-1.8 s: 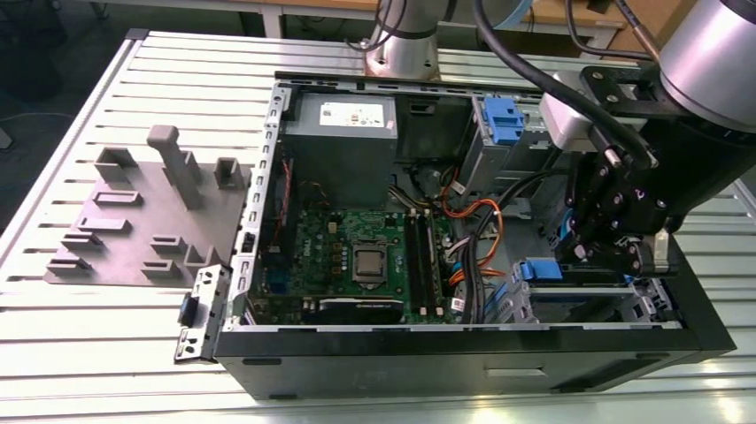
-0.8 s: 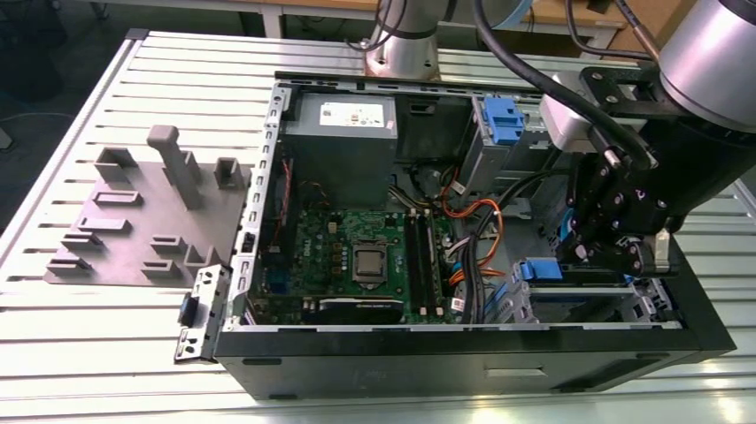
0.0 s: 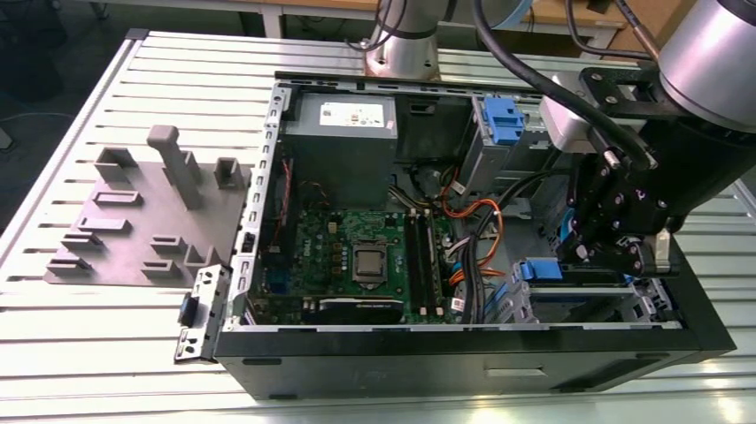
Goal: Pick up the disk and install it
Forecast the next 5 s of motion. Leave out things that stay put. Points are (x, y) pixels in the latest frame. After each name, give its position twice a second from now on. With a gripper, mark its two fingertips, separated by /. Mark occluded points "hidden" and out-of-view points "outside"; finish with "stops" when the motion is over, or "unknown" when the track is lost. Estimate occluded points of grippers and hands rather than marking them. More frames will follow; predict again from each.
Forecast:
gripper: (570, 256)/(570, 257) (571, 256)/(571, 257) (584, 256)/(584, 257) (593, 256)/(594, 257) (596, 252)/(596, 253) (607, 250)/(608, 251) (624, 249)/(625, 250) (638, 248)/(638, 248) (641, 246)/(642, 247) stops

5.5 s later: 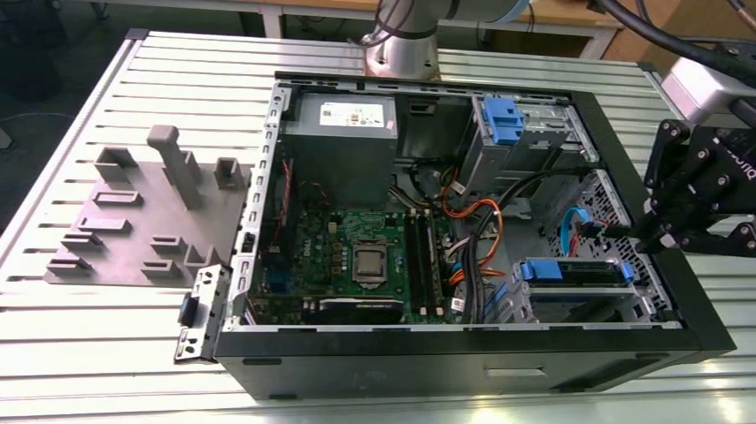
gripper: (642, 235)/(649, 248) (637, 228)/(643, 240) (628, 222)/(635, 235) (620, 217)/(629, 235) (617, 214)/(626, 231) (614, 212)/(623, 230) (613, 216)/(622, 233) (614, 218)/(623, 235) (614, 221)/(623, 238) (617, 227)/(620, 232) (616, 227)/(619, 232)

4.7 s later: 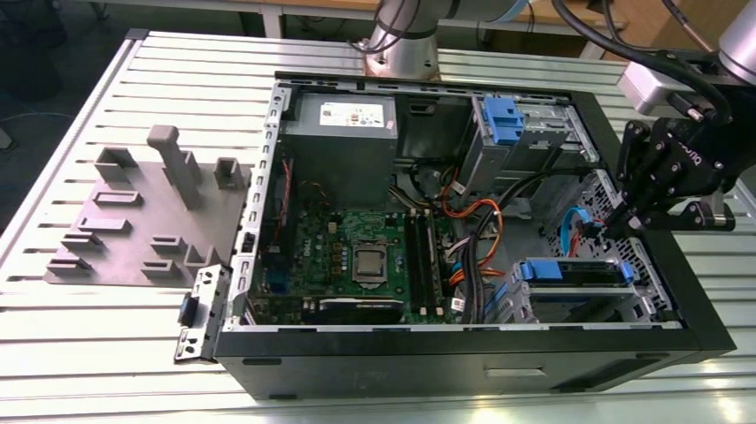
black SATA power connector: (614, 232) (613, 232) (611, 233) (611, 233) (611, 233) (611, 233) (610, 234) (609, 238) (607, 242) stops
gripper: (617, 227)/(620, 232) (614, 227)/(616, 232) (611, 228)/(614, 233) (612, 228)/(615, 233) (612, 228)/(615, 233) (612, 228)/(615, 233) (613, 229)/(615, 234) (614, 238)/(617, 243) (612, 242)/(615, 248) stops

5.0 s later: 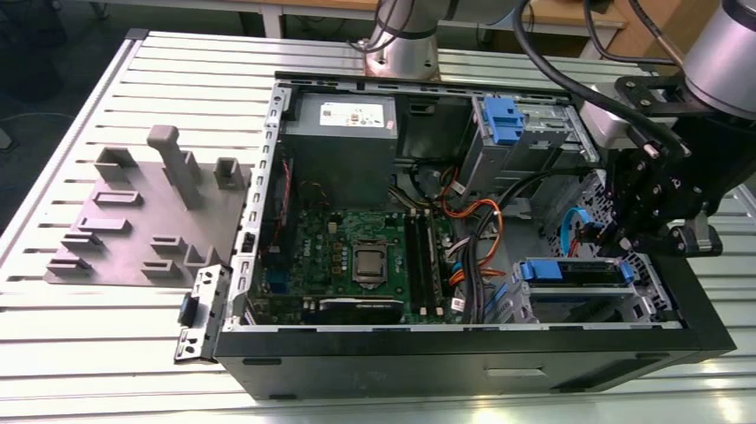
gripper: (612, 246)/(614, 251) (611, 246)/(614, 251) (609, 247)/(611, 252) (608, 251)/(611, 256) (604, 254)/(607, 260) stops

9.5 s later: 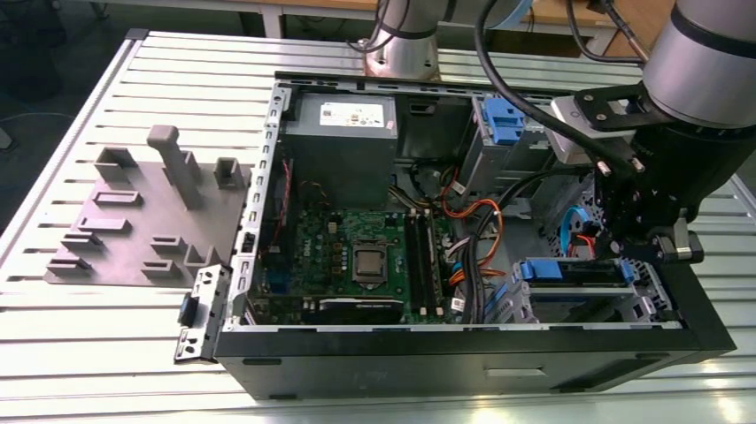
gripper: (608, 252)/(608, 253) (607, 253)/(607, 253) (601, 253)/(601, 254) (599, 251)/(599, 251) (606, 243)/(606, 243) (603, 240)/(603, 241) (598, 239)/(598, 240) (598, 233)/(598, 233) (595, 225)/(595, 226) (593, 219)/(593, 219) (593, 218)/(593, 219)

